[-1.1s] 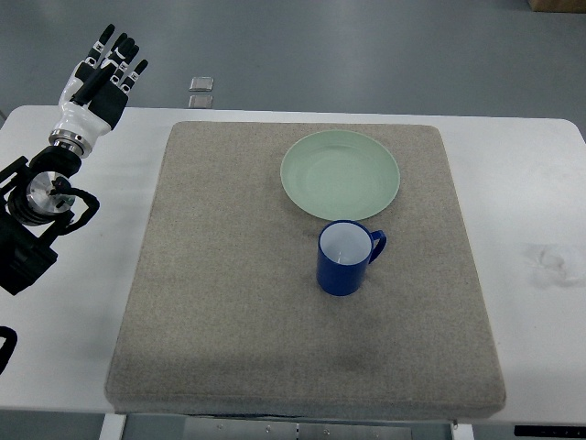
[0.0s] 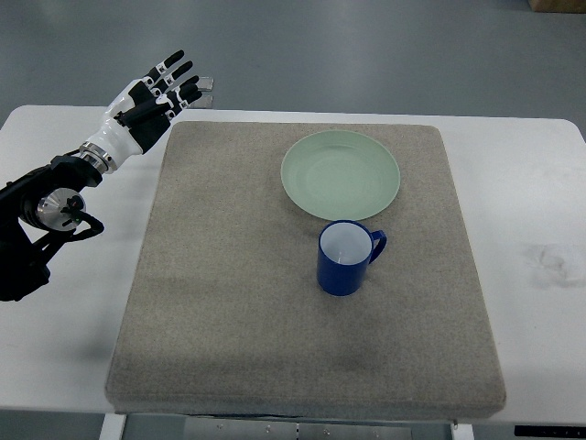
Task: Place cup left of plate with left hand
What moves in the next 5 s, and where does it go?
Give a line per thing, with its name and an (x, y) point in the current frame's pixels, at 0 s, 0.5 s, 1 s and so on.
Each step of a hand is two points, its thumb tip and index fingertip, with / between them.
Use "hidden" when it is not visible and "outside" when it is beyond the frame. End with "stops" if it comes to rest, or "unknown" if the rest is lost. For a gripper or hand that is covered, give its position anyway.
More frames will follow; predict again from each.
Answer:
black and white robot hand: (195, 87)/(181, 52) (213, 145)/(218, 96) (231, 203)/(255, 139) (259, 240)/(291, 172) (285, 258)/(319, 189) (305, 270)/(341, 201) (317, 275)/(350, 207) (329, 280)/(359, 212) (336, 285)/(365, 219) (340, 280)/(366, 224) (343, 267)/(363, 222)

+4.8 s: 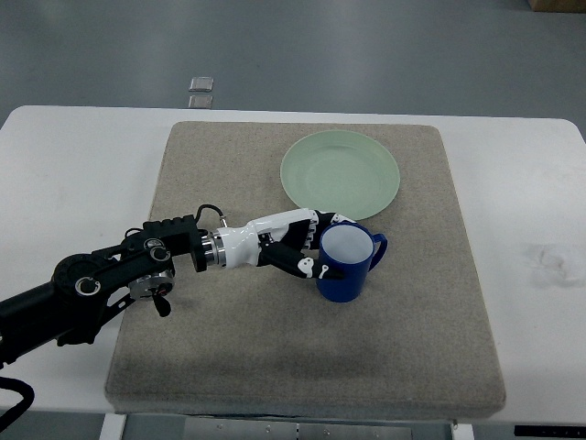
blue mug with white interior: (348, 261) (347, 244) (348, 234) (326, 186) (259, 142) (238, 142) (218, 143) (199, 143) stops
black and white robot hand: (342, 274)/(364, 230) (344, 256)/(361, 211) (346, 246)/(363, 201) (327, 198)/(336, 153) (264, 155)/(262, 108) (246, 154)/(239, 110) (227, 154)/(217, 111) (210, 153)/(195, 112) (210, 148)/(188, 97) (205, 122)/(176, 60) (177, 90)/(150, 51)

